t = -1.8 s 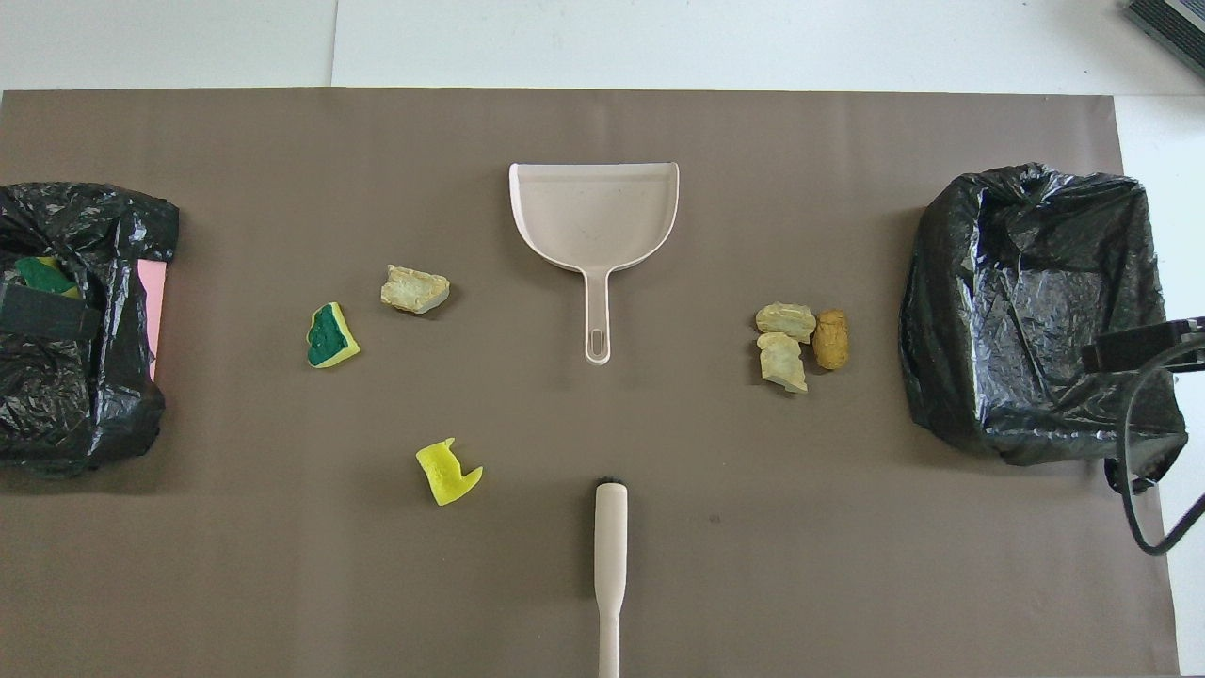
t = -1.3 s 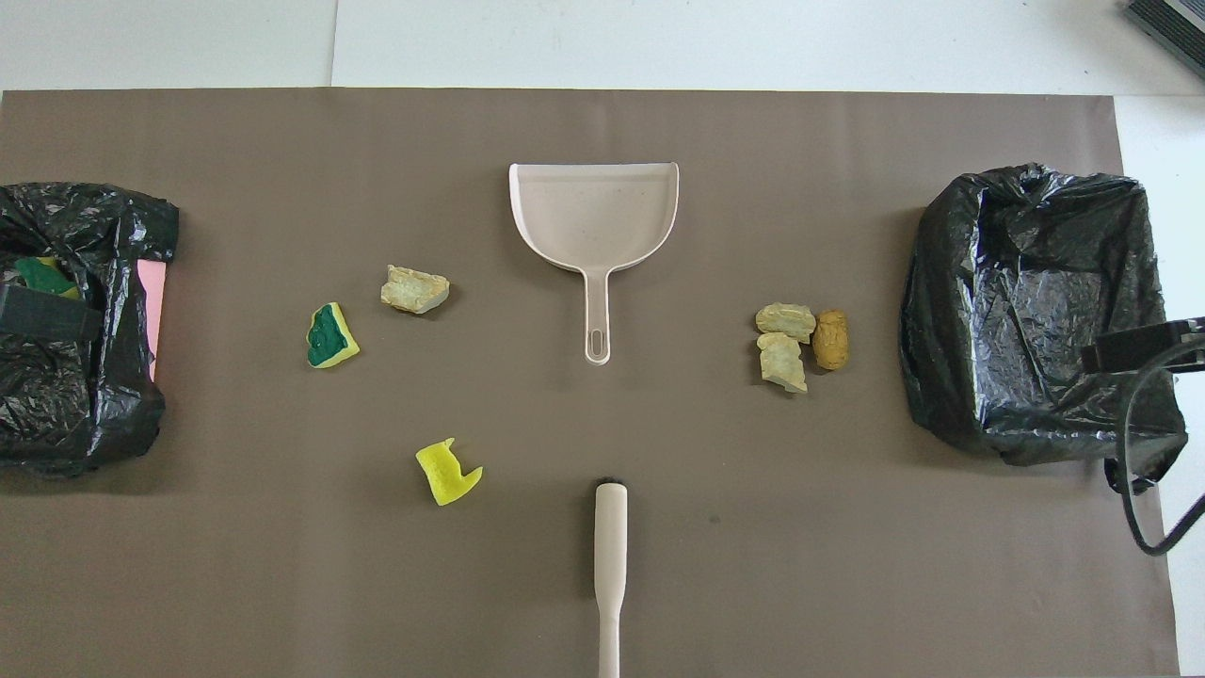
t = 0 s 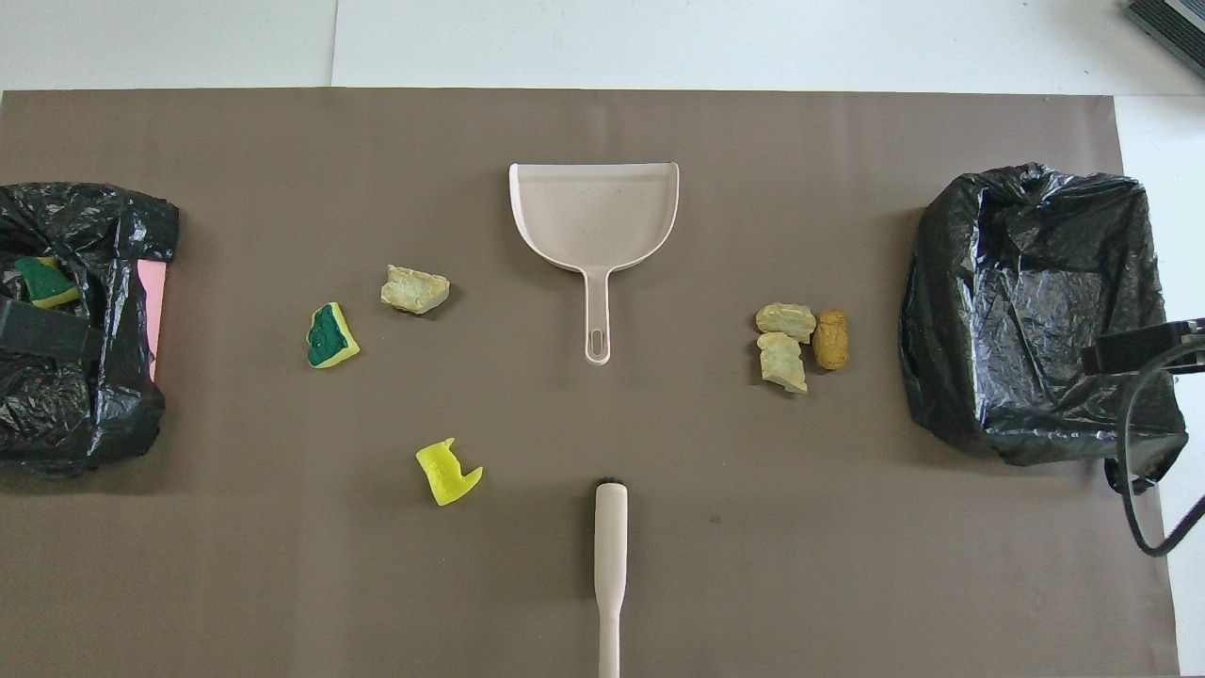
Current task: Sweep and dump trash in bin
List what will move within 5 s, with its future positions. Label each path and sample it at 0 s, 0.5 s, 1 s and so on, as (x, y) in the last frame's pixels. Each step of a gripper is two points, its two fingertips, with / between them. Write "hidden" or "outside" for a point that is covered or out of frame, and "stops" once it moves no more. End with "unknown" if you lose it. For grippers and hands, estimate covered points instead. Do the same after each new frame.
robot's left gripper: (83, 342)/outside (76, 342)/outside (73, 343)/outside (73, 344)/outside (97, 353)/outside (318, 453)/(212, 432) (539, 561)/(450, 544) (643, 658)/(566, 644) outside/(574, 667) (635, 670)/(587, 661) (611, 664)/(590, 661)
robot's right gripper: (1201, 351)/(1093, 359) (1146, 350)/(1039, 362) (1077, 296)/(976, 305) (1008, 280)/(912, 292) (976, 286)/(882, 302) (974, 290)/(881, 306) (912, 291)/(822, 300) (759, 258)/(679, 257) (659, 283)/(586, 283) (631, 297)/(561, 297) (630, 314)/(561, 316)

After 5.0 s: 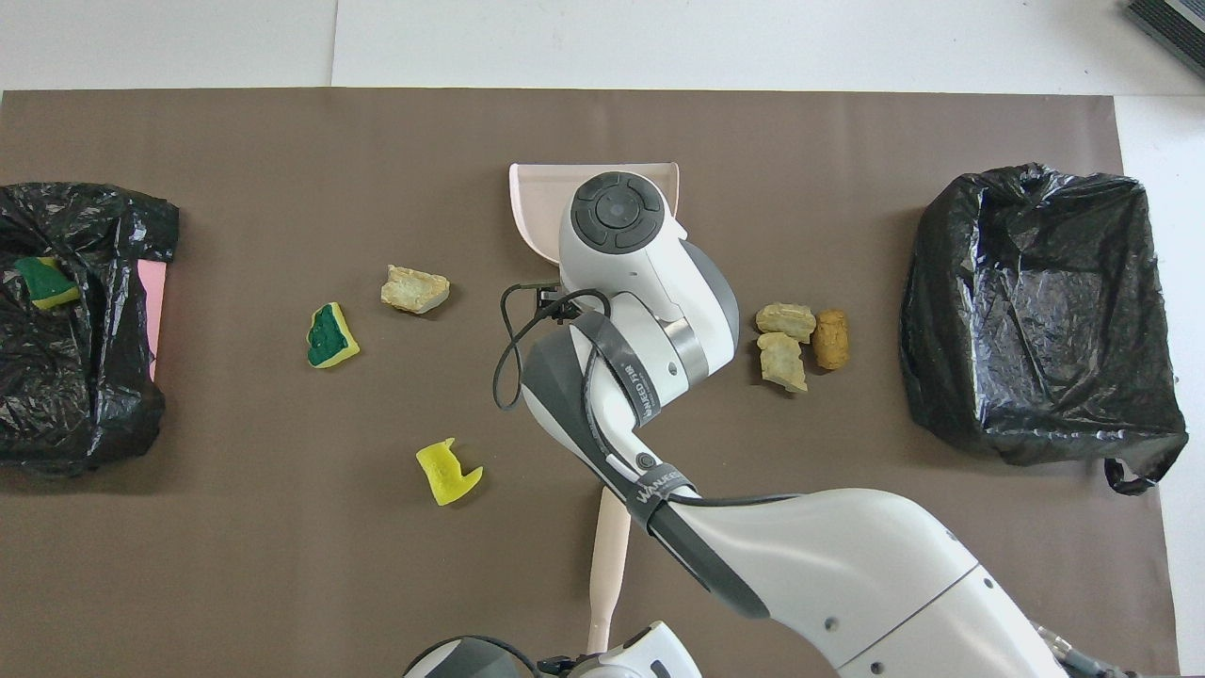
beige dustpan: (595, 228) (595, 228) (593, 204) (606, 250) (600, 353) (599, 393) (588, 397) stops
beige hand brush: (606, 584) (513, 540) (393, 481) (290, 425) (271, 396) (279, 381) (324, 383) (397, 400) (489, 444) (476, 473) (409, 518)
green and yellow sponge piece: (331, 337) (331, 337) (331, 337) (331, 337) (331, 337) (331, 337) (371, 342) (444, 363) (548, 406) (588, 424) (587, 424)
beige wedge-shaped chunk: (414, 290) (414, 290) (414, 290) (414, 290) (414, 290) (414, 290) (414, 290) (451, 285) (479, 286) stops
robot's left gripper: (606, 666)/(585, 663) (523, 627)/(501, 626) (408, 558)/(383, 561) (298, 497)/(274, 502) (280, 456)/(258, 460) (280, 446)/(258, 447) (327, 445)/(306, 444) (383, 460)/(363, 456) (496, 516)/(476, 510) (480, 531)/(458, 528) (436, 574)/(414, 582)
robot's right gripper: (630, 314)/(562, 315) (610, 312)/(585, 313) (629, 290)/(606, 295) (704, 297)/(686, 315) (706, 380)/(698, 403) (708, 405)/(703, 429) (694, 411)/(689, 434) stops

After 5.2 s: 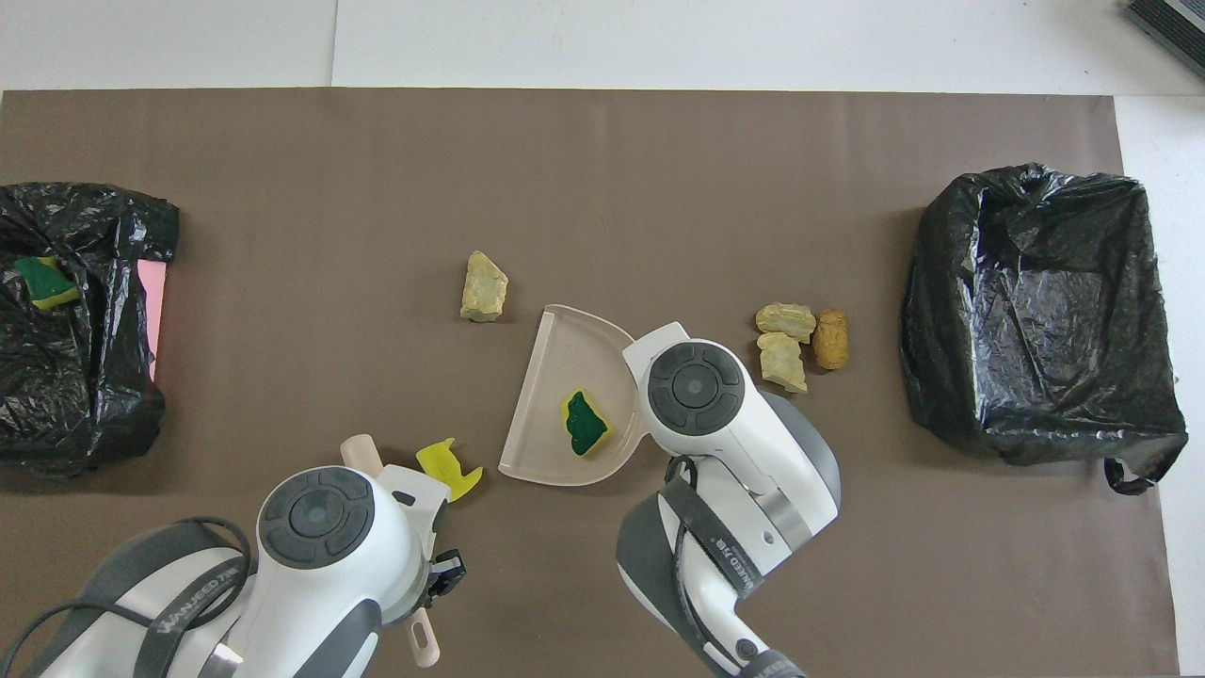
beige hand brush: (386, 541) (405, 582) (438, 571) (481, 493) (526, 464) (469, 386) (394, 262) (389, 262) (413, 320) (471, 391) (475, 411)
curved yellow sponge piece: (446, 473) (446, 473) (446, 473) (485, 418) (569, 376) (572, 375) (572, 375) (572, 375) (573, 375) (581, 377) (601, 376)
beige wedge-shaped chunk: (484, 288) (484, 288) (484, 288) (484, 288) (484, 288) (484, 288) (484, 288) (484, 288) (494, 308) (532, 379) (543, 389)
robot's left gripper: (422, 598)/(400, 609) (450, 635)/(432, 650) (492, 614)/(476, 630) (525, 544)/(507, 557) (538, 530)/(517, 530) (473, 457)/(451, 455) (368, 329)/(349, 322) (346, 316)/(330, 304) (354, 374)/(341, 360) (426, 456)/(414, 440) (455, 469)/(437, 461)

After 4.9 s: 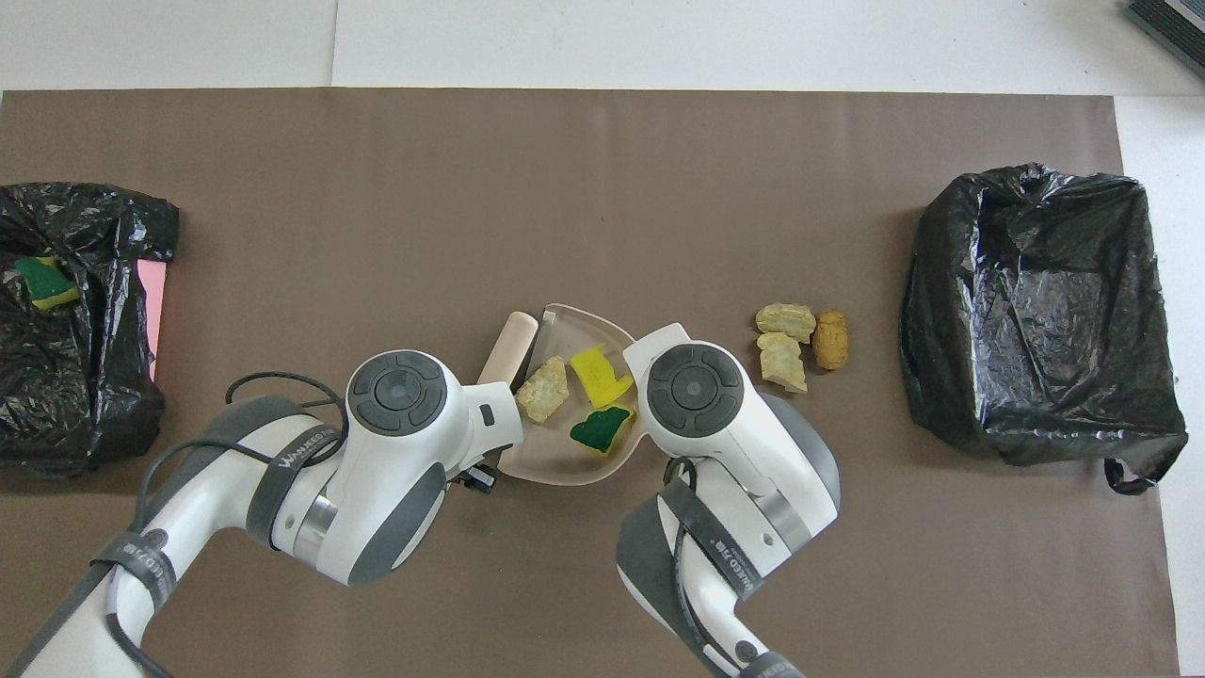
beige dustpan: (582, 399) (585, 396) (667, 355) (885, 313) (1057, 303) (1120, 332) (1126, 343) (1139, 343) (1137, 335) (1146, 324) (1134, 314)
beige hand brush: (480, 411) (454, 412) (491, 475) (555, 563) (595, 617) stops
green and yellow sponge piece: (601, 429) (604, 426) (682, 389) (892, 355) (1063, 346) (1132, 363) (1129, 366) (1120, 373) (1065, 389) (1027, 392) (1021, 389)
curved yellow sponge piece: (601, 377) (604, 373) (686, 330) (902, 290) (1073, 279) (1123, 301) (1099, 312) (1088, 321) (1069, 339) (1064, 351) (1037, 347)
beige wedge-shaped chunk: (542, 390) (544, 386) (620, 342) (833, 302) (1002, 297) (1043, 333) (1014, 333) (1016, 328) stops
robot's left gripper: (456, 472)/(439, 463) (453, 478)/(432, 476) (503, 544)/(481, 545) outside outside outside (644, 624)/(571, 640) (551, 411)/(465, 412) (356, 310)/(251, 294) (112, 293)/outside (60, 360)/outside
robot's right gripper: (693, 419)/(687, 441) (696, 416)/(690, 439) (796, 384)/(787, 408) (1025, 331)/(1012, 358) outside outside outside outside outside outside outside

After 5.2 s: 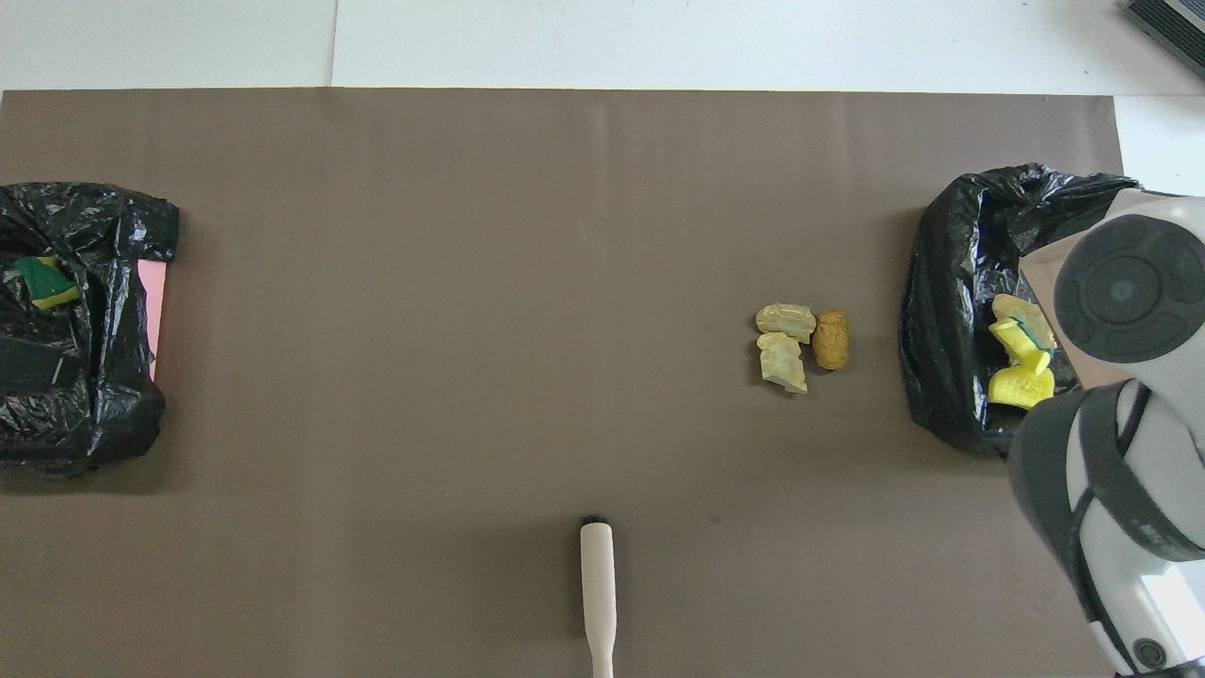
beige dustpan: (1124, 311) (998, 309) (828, 264) (676, 254) (601, 238) (579, 234) stops
robot's left gripper: (61, 371)/outside (59, 388)/outside (64, 392)/outside (62, 393)/outside (61, 393)/outside (61, 393)/outside (61, 393)/outside (60, 393)/outside (60, 393)/outside (60, 393)/outside (166, 355)/(42, 337)
robot's right gripper: outside (1183, 277)/(1184, 314) (956, 324)/(936, 349) (726, 368)/(700, 375) (608, 339)/(583, 340) (586, 330)/(563, 329) (606, 336)/(562, 335) (642, 403)/(563, 405) (633, 577)/(552, 587) (643, 672)/outside outside

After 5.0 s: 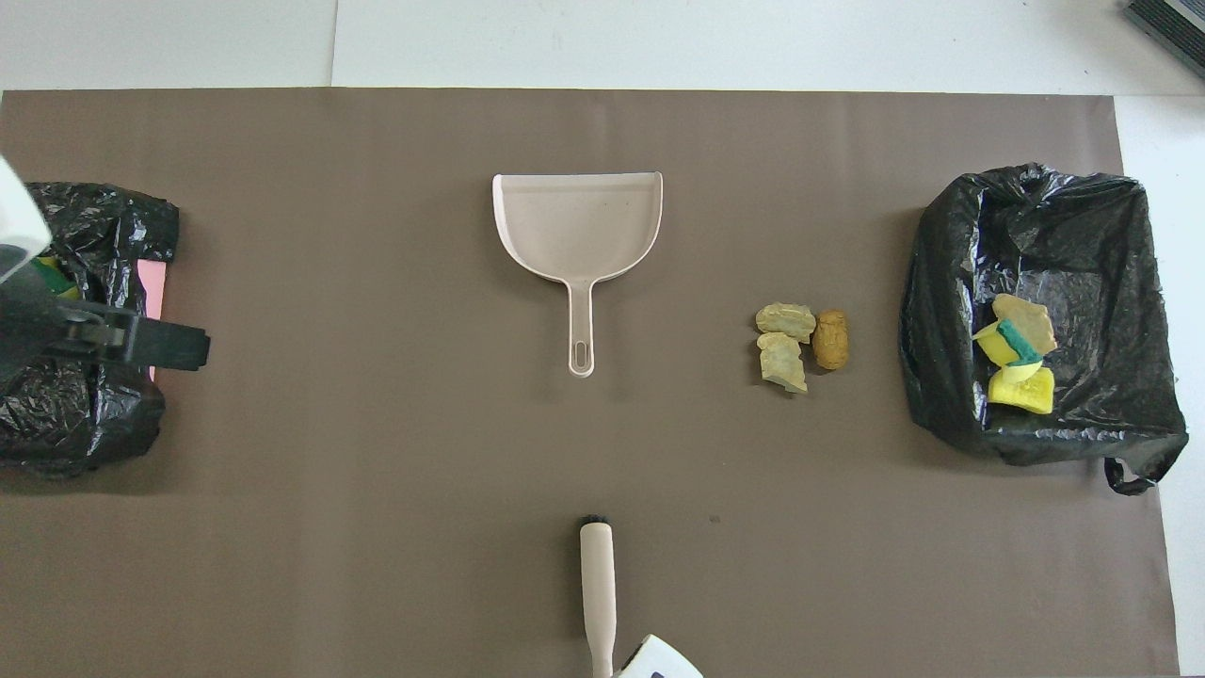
beige dustpan: (578, 239) (578, 239) (578, 239) (578, 239) (580, 238) (584, 235) (562, 207) (569, 246) (569, 303) (568, 349) (567, 367)
beige hand brush: (599, 618) (599, 618) (603, 616) (630, 603) (729, 528) (839, 433) (908, 388) (886, 393) (822, 416) (772, 433) (759, 435)
pale oval chunk: (785, 320) (785, 320) (785, 320) (785, 320) (785, 320) (785, 320) (785, 320) (785, 320) (730, 331) (688, 339) (678, 339)
pale jagged chunk: (781, 362) (781, 362) (781, 362) (781, 362) (781, 362) (781, 362) (781, 362) (781, 362) (729, 377) (687, 389) (676, 392)
orange-brown nugget: (830, 339) (830, 339) (830, 339) (830, 339) hidden hidden (830, 339) (830, 339) (772, 359) (726, 374) (716, 377)
robot's left gripper: (193, 347)/(72, 330) (464, 317)/(372, 303) (588, 314)/(510, 307) (617, 326)/(547, 323) (613, 324)/(548, 322) (591, 316)/(568, 316) (557, 294)/(534, 291) (495, 313)/(479, 295) (485, 338)/(479, 315) (465, 380)/(462, 357) (461, 394)/(459, 371)
robot's right gripper: outside outside outside outside (751, 613)/(730, 616) (850, 502)/(828, 503) (933, 443)/(911, 447) (915, 448)/(895, 452) (839, 474)/(819, 479) (796, 489)/(777, 494) (744, 496)/(726, 499)

